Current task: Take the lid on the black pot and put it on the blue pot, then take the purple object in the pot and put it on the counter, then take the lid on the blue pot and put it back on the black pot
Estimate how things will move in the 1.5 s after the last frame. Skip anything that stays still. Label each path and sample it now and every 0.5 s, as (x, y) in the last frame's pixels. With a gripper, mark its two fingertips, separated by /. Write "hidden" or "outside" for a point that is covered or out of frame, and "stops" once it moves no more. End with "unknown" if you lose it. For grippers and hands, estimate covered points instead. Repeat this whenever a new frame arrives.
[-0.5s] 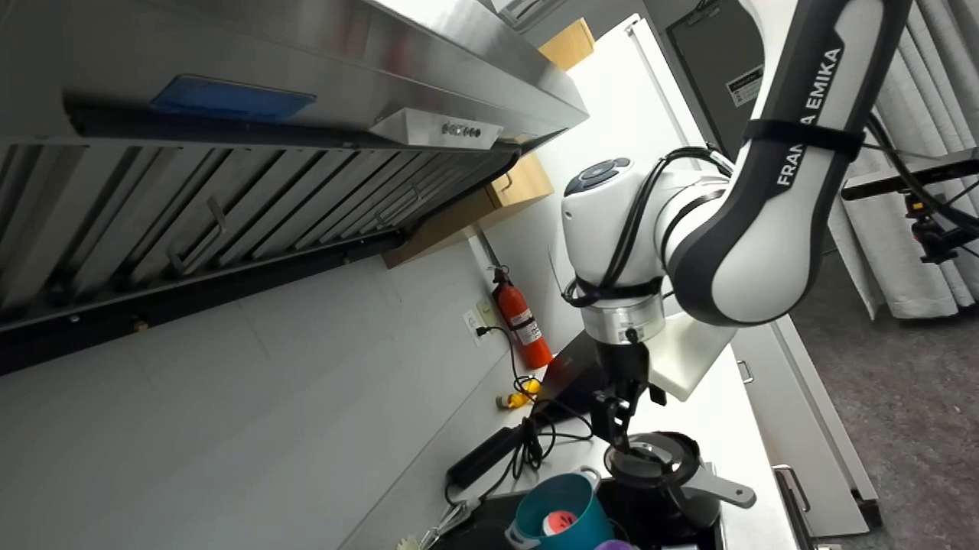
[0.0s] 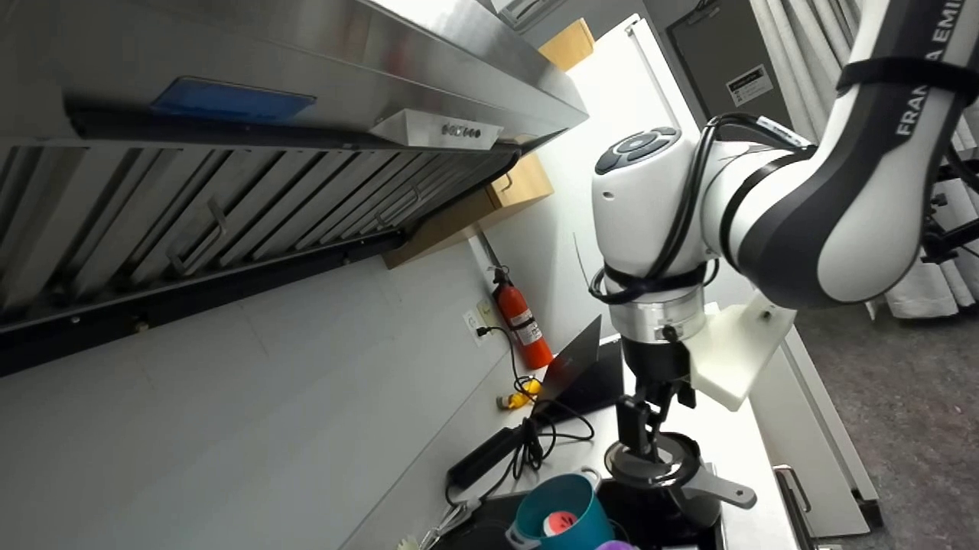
gripper: (684, 407)/(649, 456) (726, 411)/(686, 465) (746, 399)/(703, 455) (747, 392)/(700, 447)

